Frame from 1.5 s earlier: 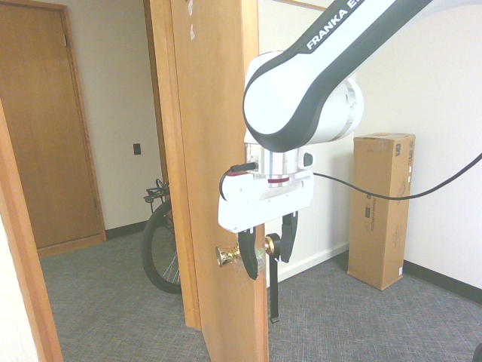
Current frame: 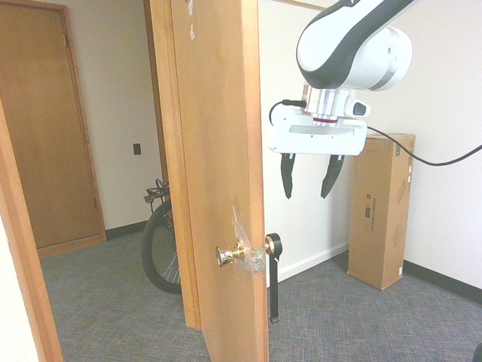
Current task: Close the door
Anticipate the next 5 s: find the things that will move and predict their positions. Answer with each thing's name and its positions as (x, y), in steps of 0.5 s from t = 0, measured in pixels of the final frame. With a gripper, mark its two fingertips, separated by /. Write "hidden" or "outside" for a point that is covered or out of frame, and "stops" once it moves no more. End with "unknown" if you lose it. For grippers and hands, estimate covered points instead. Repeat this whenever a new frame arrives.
wooden door with brass knob: (224, 173) (216, 173) (207, 173) (169, 173) (122, 172) stops
robot gripper: (288, 198)/(323, 198) (265, 198)/(299, 198) (242, 197)/(275, 198) (183, 202)/(217, 202) (100, 194)/(139, 192) (115, 199)/(152, 197) (143, 207)/(179, 205) (137, 205)/(159, 205) (140, 200)/(149, 200) (126, 189)/(129, 190) (94, 188)/(97, 188)

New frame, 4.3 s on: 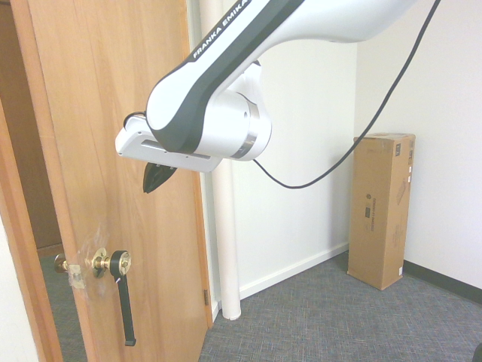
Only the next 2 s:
wooden door with brass knob: (122, 172) (122, 172) (116, 173) (111, 173) (108, 173)
robot gripper: (145, 192)/(148, 192) (99, 185)/(102, 186) (88, 192)/(91, 192) (77, 199)/(80, 199) (70, 203)/(73, 204)

